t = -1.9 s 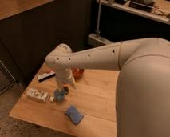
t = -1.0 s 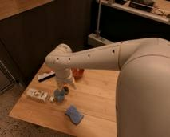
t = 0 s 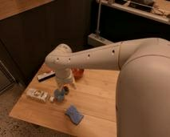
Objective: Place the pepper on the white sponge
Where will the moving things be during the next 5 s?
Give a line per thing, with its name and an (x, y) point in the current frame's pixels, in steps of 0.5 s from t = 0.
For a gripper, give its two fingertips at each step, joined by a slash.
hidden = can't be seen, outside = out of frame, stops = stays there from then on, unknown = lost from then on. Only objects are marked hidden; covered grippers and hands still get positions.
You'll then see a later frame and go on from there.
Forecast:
robot's right gripper: (59, 89)/(75, 87) (59, 89)/(75, 87) (53, 80)/(70, 77) (52, 73)/(67, 68) (51, 74)/(64, 69) (53, 77)/(66, 72) (55, 79)/(67, 74) (55, 82)/(67, 77) (55, 86)/(67, 80) (57, 86)/(68, 80) (57, 86)/(69, 80)

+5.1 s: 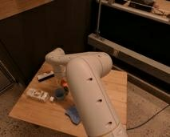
orange pepper with green stem: (63, 84) (63, 84) (62, 80) (61, 76) (61, 82) (61, 89) (62, 95) (65, 98) (67, 101) (69, 106) (72, 111)
robot's right gripper: (57, 86)/(68, 80) (61, 85)/(66, 82) (62, 79)/(63, 79) (61, 75)/(62, 74) (62, 83)/(63, 83) (62, 88)/(63, 88) (62, 94)/(63, 93) (64, 95)/(66, 95) (67, 97)/(68, 96) (70, 102)/(71, 102) (71, 108)/(73, 108)

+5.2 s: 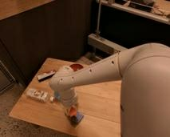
orange pepper with green stem: (73, 112) (74, 116) (75, 119) (75, 118) (76, 117) (76, 116) (77, 115) (76, 115) stops
robot's right gripper: (72, 110)/(73, 109) (74, 113)/(75, 113) (74, 115)/(75, 115) (74, 115)/(75, 114) (76, 114)/(77, 113) (73, 116)/(80, 110) (70, 117)/(83, 108) (70, 116)/(83, 108) (70, 115)/(82, 107) (68, 103)/(82, 98) (73, 95)/(88, 93)

